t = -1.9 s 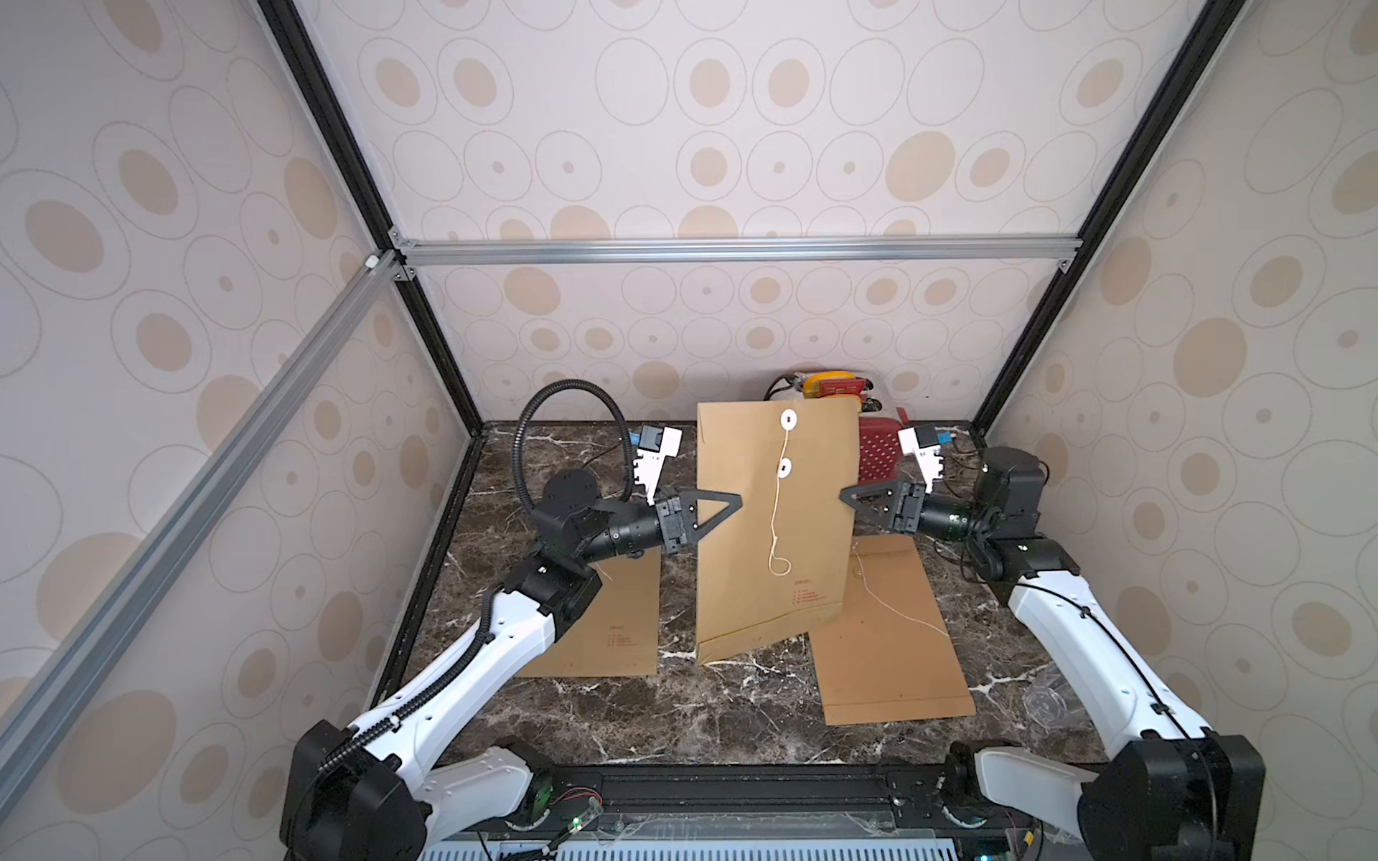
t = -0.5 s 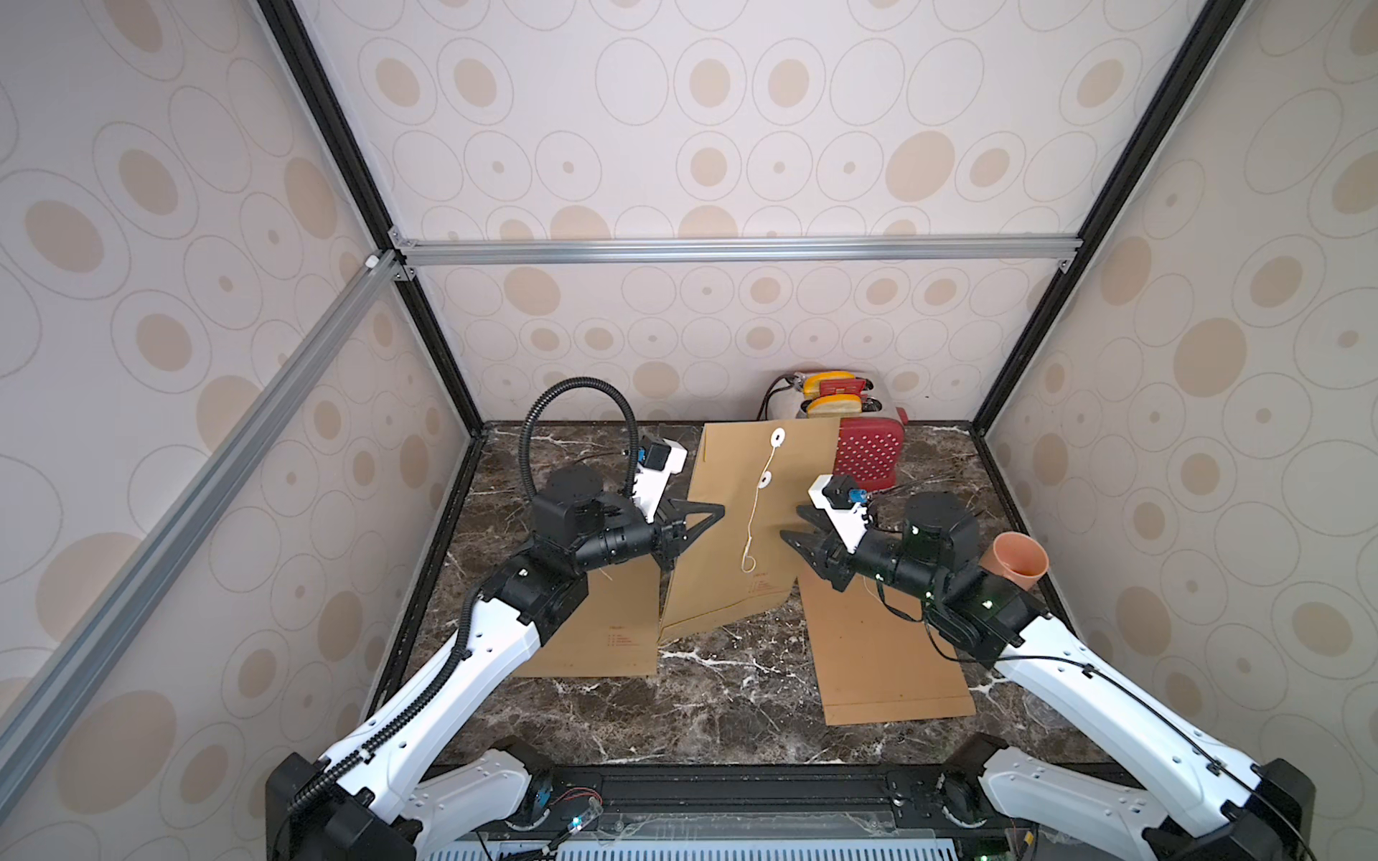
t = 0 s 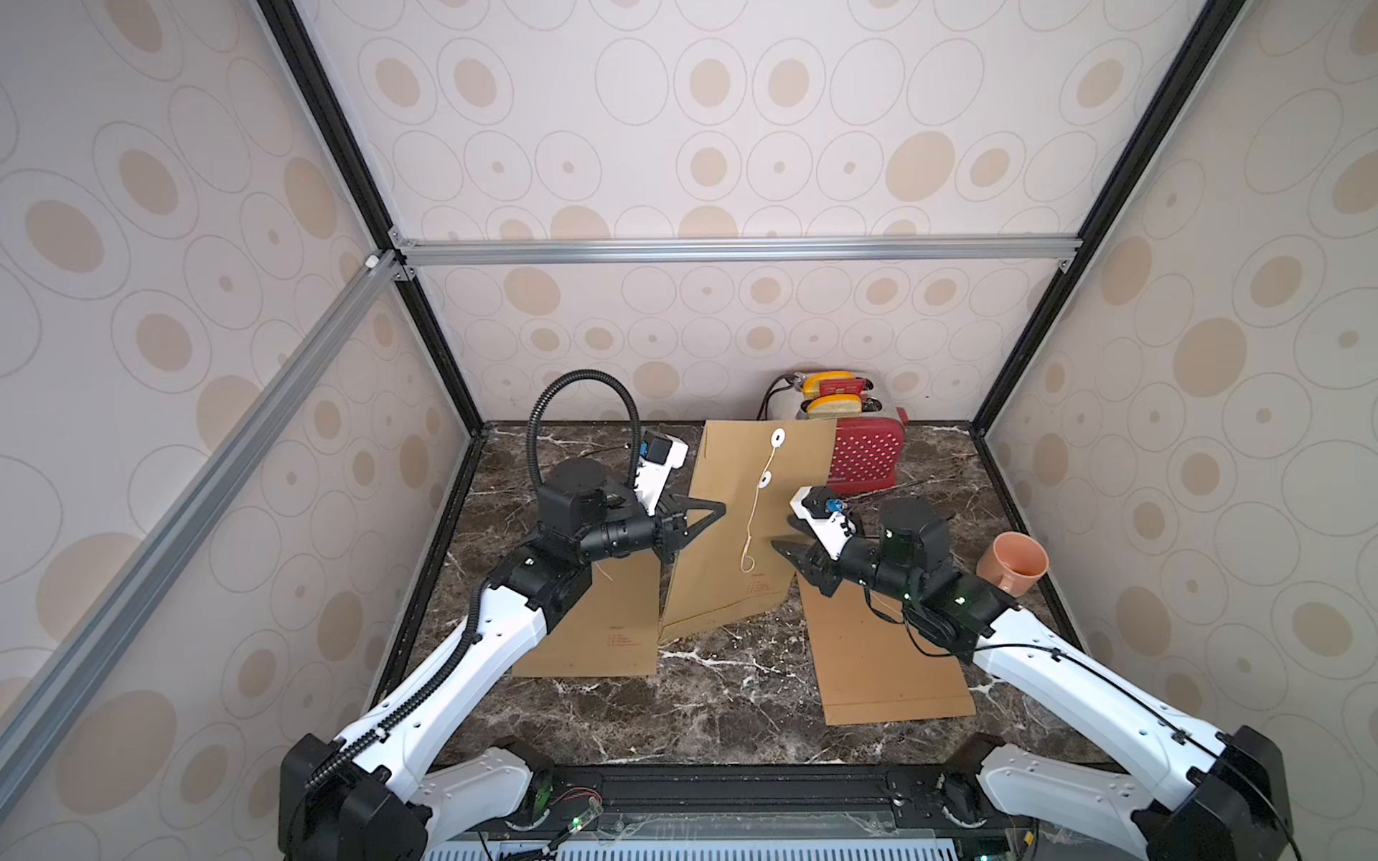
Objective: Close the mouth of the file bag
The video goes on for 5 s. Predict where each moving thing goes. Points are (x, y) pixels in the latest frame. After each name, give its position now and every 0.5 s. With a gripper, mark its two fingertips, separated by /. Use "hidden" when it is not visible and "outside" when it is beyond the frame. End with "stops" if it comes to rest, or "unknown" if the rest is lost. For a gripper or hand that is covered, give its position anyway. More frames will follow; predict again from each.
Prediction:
brown file bag with string closure: (749, 521) (748, 518) (747, 517) (750, 517) (751, 502) (751, 477) (743, 462) stops
robot's left gripper: (721, 506)/(723, 508) (723, 506)/(725, 508) (724, 504)/(726, 506) (723, 503)/(725, 505) (718, 498)/(720, 501) (719, 468)/(721, 470) stops
robot's right gripper: (773, 542)/(789, 521) (745, 543)/(756, 525) (745, 541)/(750, 534) (755, 579)/(759, 573) (783, 594)/(786, 589) (787, 578)/(799, 561) (772, 555)/(788, 531) (755, 531)/(771, 504) (740, 529)/(757, 502) (732, 526)/(744, 505) (736, 518)/(737, 517)

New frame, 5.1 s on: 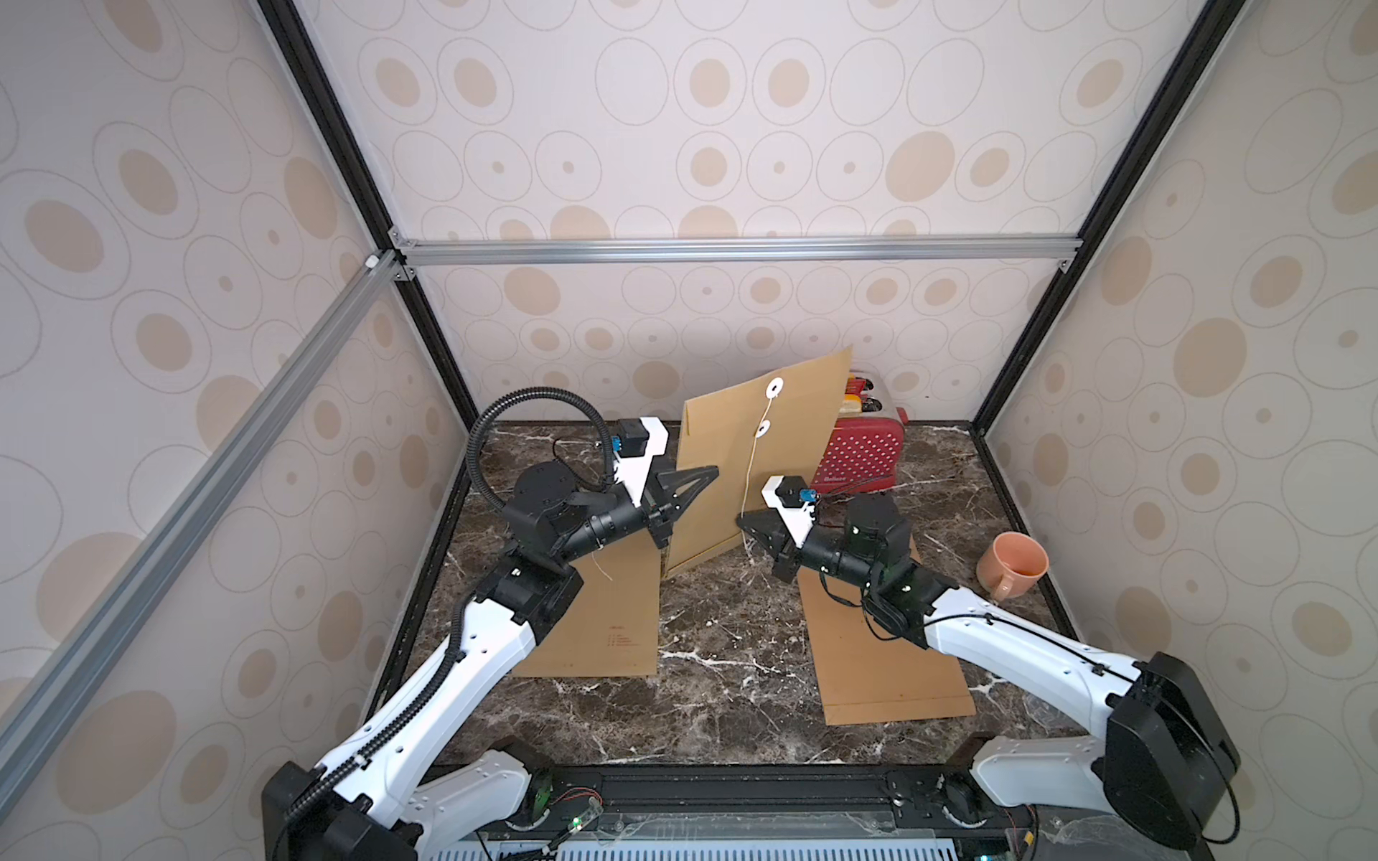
brown file bag with string closure: (751, 458) (762, 456) (773, 450) (781, 455) (784, 469) (782, 486) (782, 492) (785, 499) (778, 505) stops
robot's left gripper: (713, 466)/(715, 469) (724, 462)/(726, 465) (739, 458)/(740, 460) (750, 460)/(750, 461) (750, 469)/(750, 470) (747, 477)/(748, 479) (748, 478)/(748, 480) (747, 483)/(748, 484) stops
robot's right gripper: (737, 521)/(738, 519) (720, 540)/(721, 539) (726, 533)/(727, 532) (773, 528)/(774, 527) (797, 532)/(798, 531) (848, 499)/(849, 498) (869, 473)/(870, 472) (878, 466)/(880, 465) (890, 466)/(891, 465) (896, 450)/(898, 449) (887, 435)/(888, 434)

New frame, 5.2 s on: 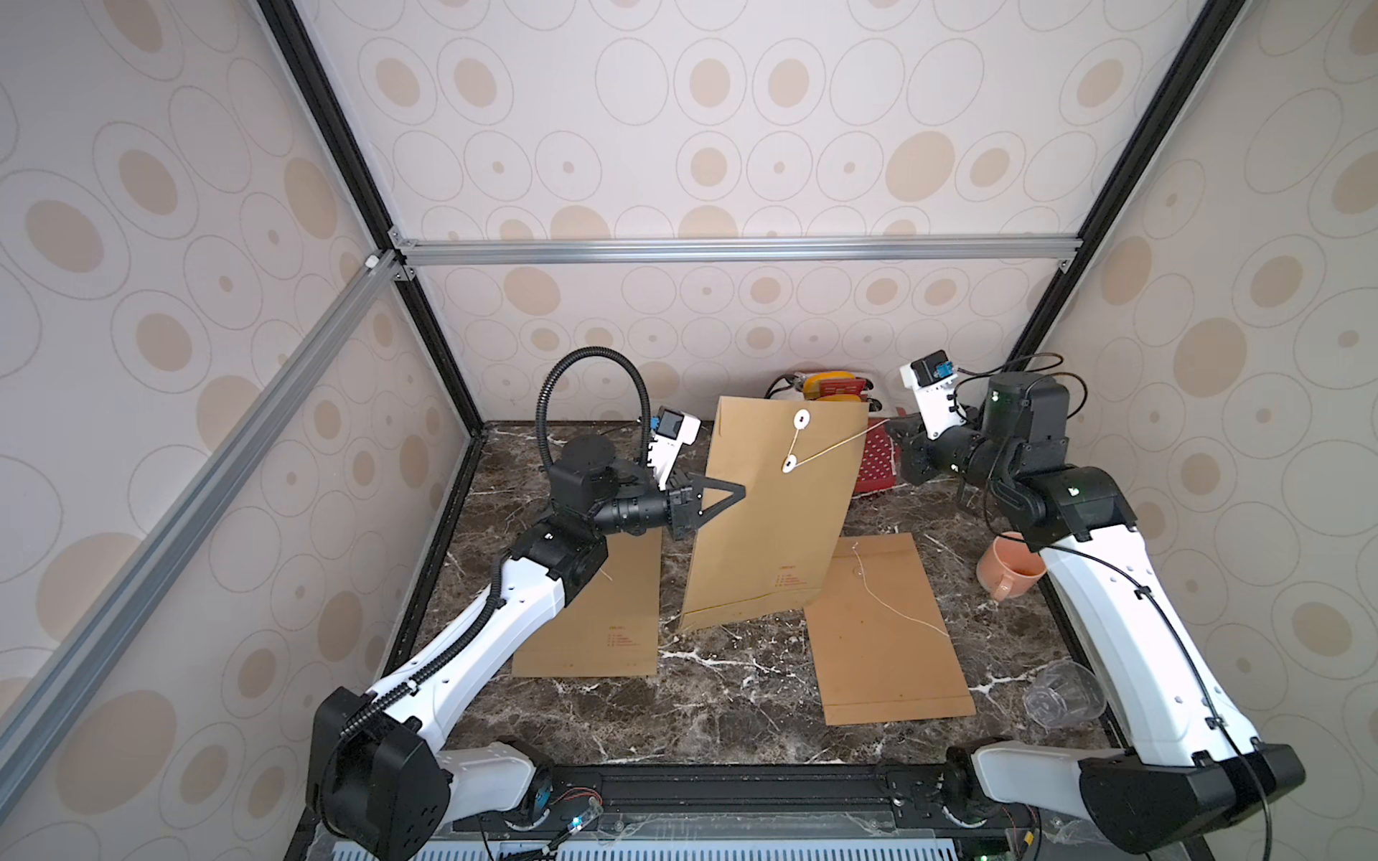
robot's right gripper: (888, 425)/(889, 424) (873, 404)/(875, 403) (841, 392)/(842, 391) (817, 389)/(819, 388) (813, 381)/(815, 380) (788, 403)/(789, 402) (751, 441)/(752, 440) (763, 472)/(764, 471) (790, 503)/(791, 502) (802, 516)/(803, 515) (806, 520)/(807, 519)

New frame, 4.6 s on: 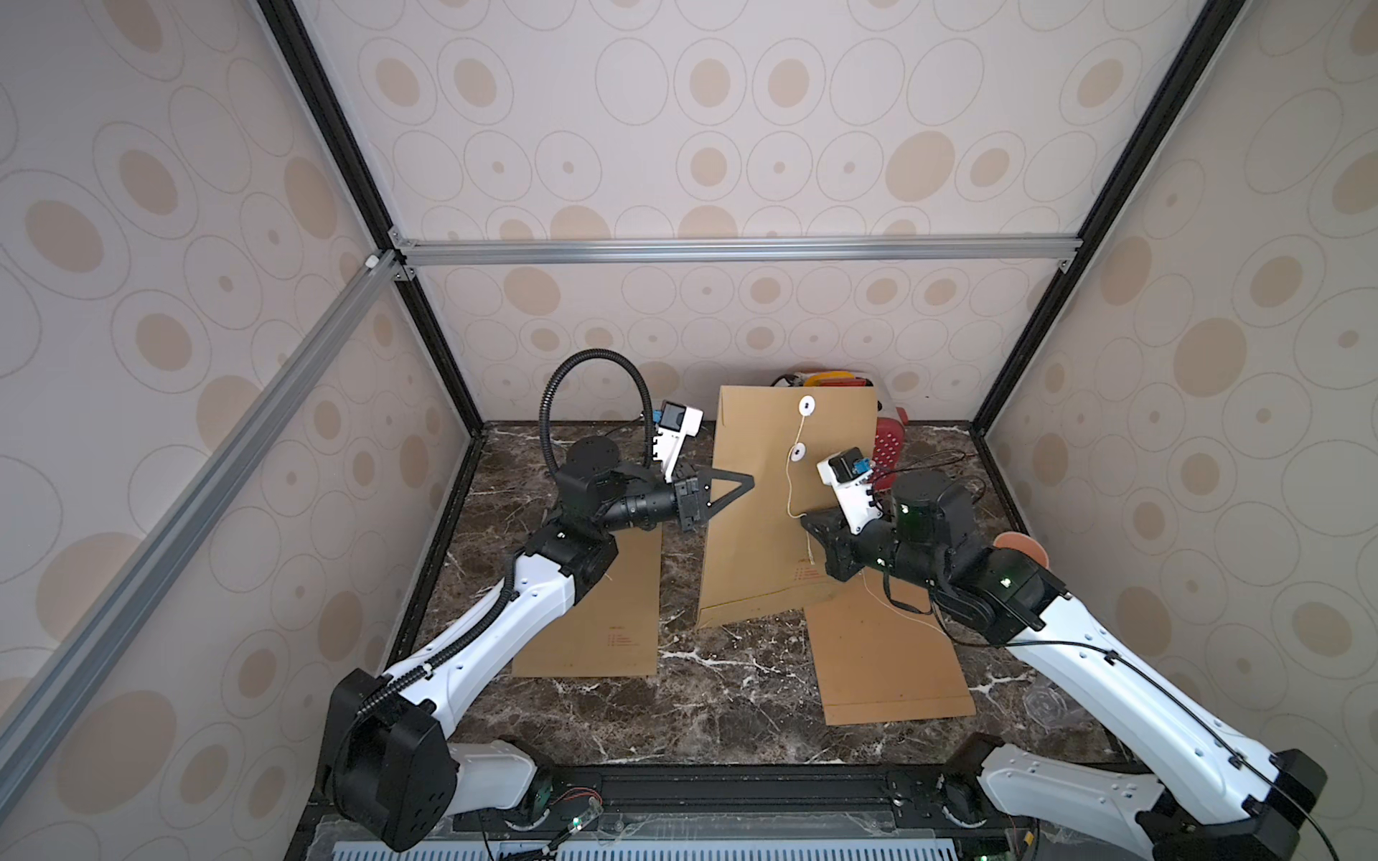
robot's right gripper: (804, 519)/(805, 518) (808, 522)/(809, 522) (824, 526)/(826, 525) (835, 520)/(837, 520) (858, 489)/(859, 489) (870, 456)/(872, 456) (879, 428)/(880, 427) (878, 431)/(879, 431) (845, 415)/(847, 415) (805, 407)/(807, 406) (777, 440)/(778, 439)

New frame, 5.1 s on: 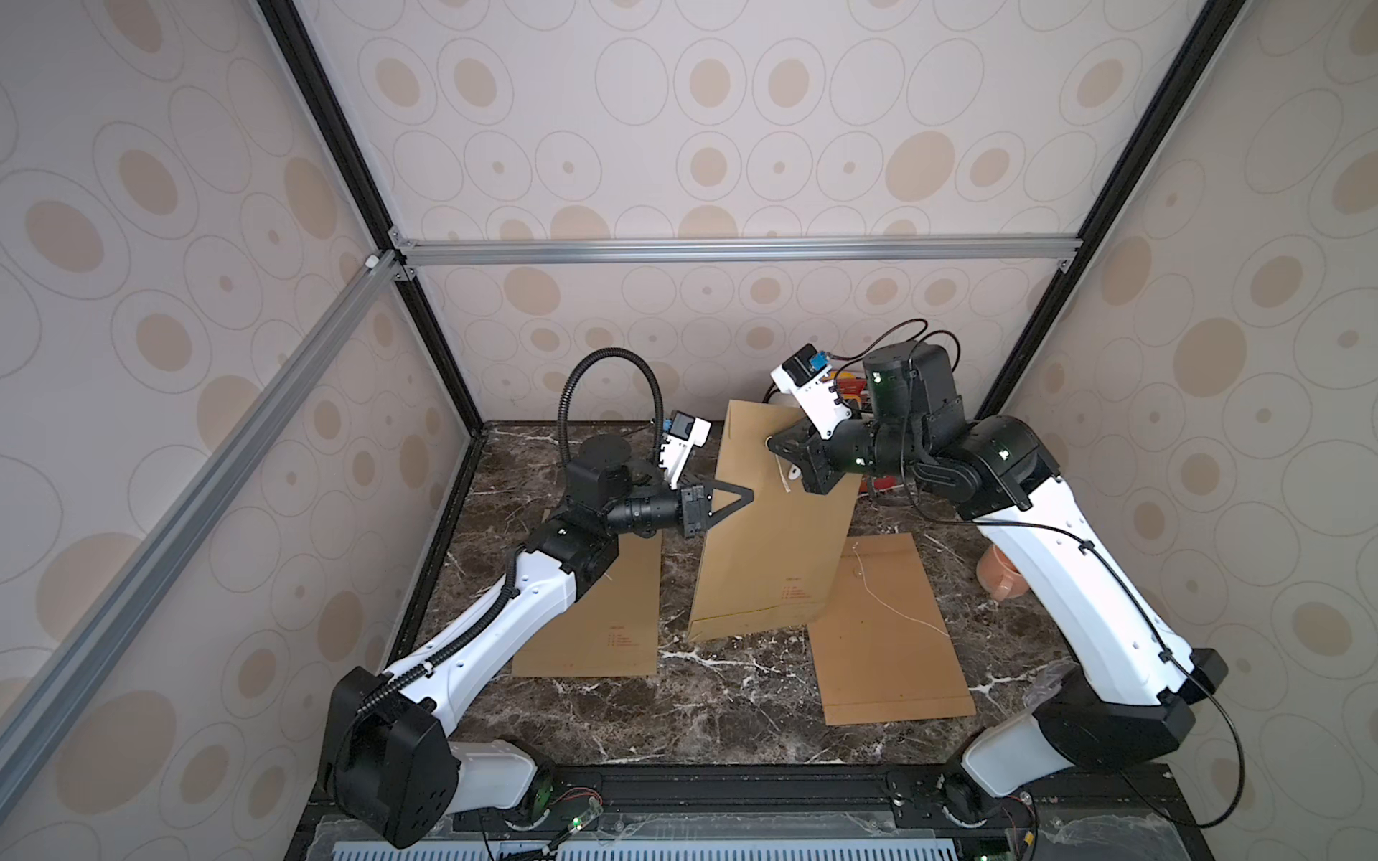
brown file bag with string closure: (777, 521) (777, 517) (779, 510) (782, 504) (784, 497) (784, 501) (785, 497) (786, 494) (789, 499) (793, 505) (794, 510)
robot's right gripper: (770, 444)/(771, 443) (756, 472)/(758, 471) (795, 504)/(797, 503) (803, 506)/(804, 506) (769, 511)/(770, 511) (747, 521)/(748, 520) (765, 527)/(766, 527) (813, 510)/(814, 509) (848, 477)/(849, 476) (863, 444)/(864, 444) (853, 425)/(855, 425)

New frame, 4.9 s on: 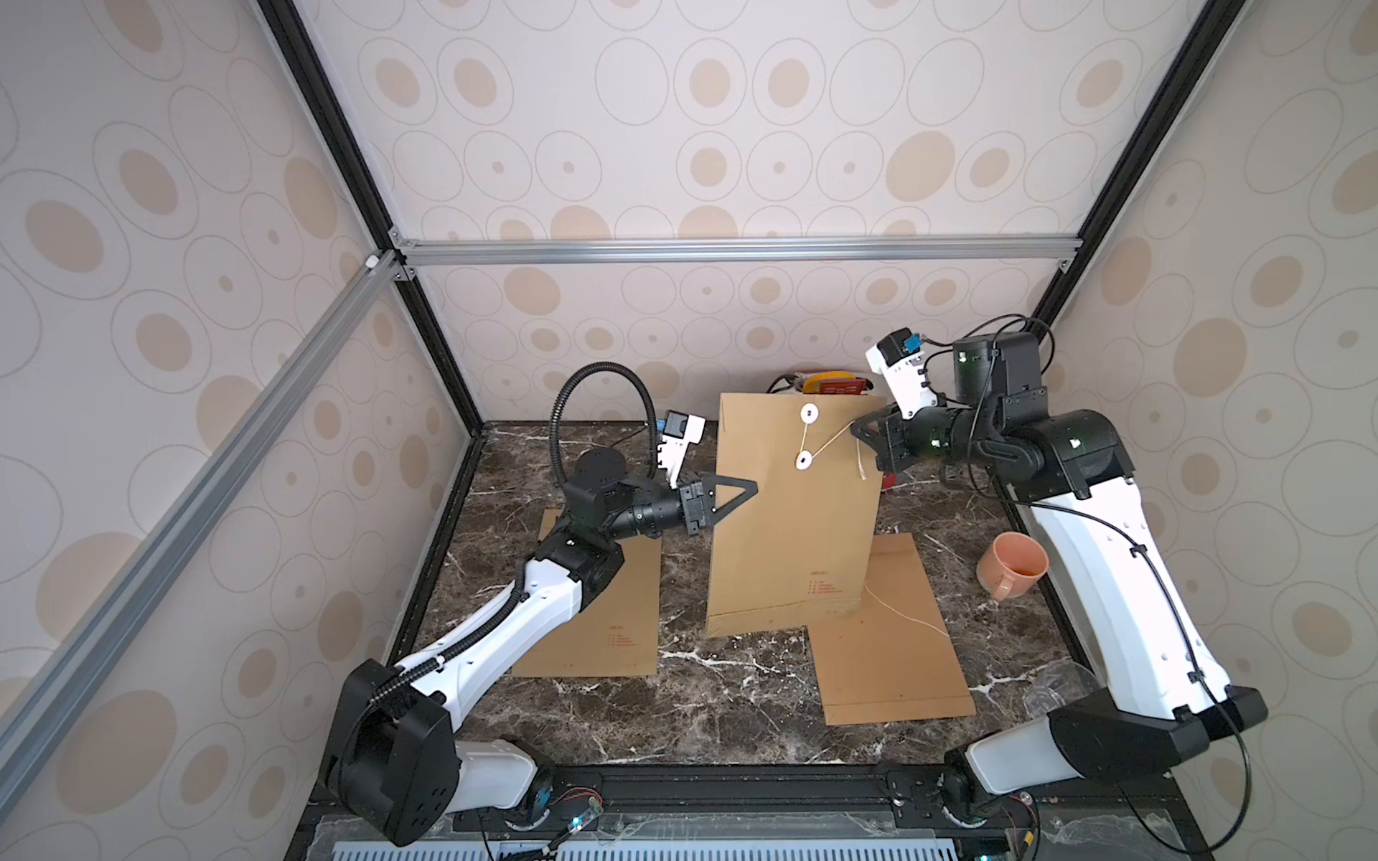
brown file bag with string closure: (795, 510) (791, 512) (788, 513) (787, 513) (795, 504) (801, 494) (803, 493) (805, 493) (801, 527) (793, 584) (775, 613)
robot's left gripper: (755, 487)/(756, 488) (755, 488)/(757, 488) (758, 491)/(759, 492) (758, 487)/(759, 488) (760, 477)/(761, 477) (760, 476)/(761, 477) (759, 476)/(760, 477) (758, 473)/(759, 474) (754, 477)/(765, 481) (688, 555)/(725, 543) (669, 574)/(709, 557)
robot's right gripper: (854, 428)/(855, 427) (834, 424)/(835, 423) (789, 432)/(790, 431) (777, 470)/(778, 469) (794, 496)/(795, 495) (825, 497)/(838, 491) (910, 466)/(926, 465) (896, 454)/(901, 448) (871, 473)/(871, 473) (845, 548)/(845, 549) (814, 578)/(815, 579)

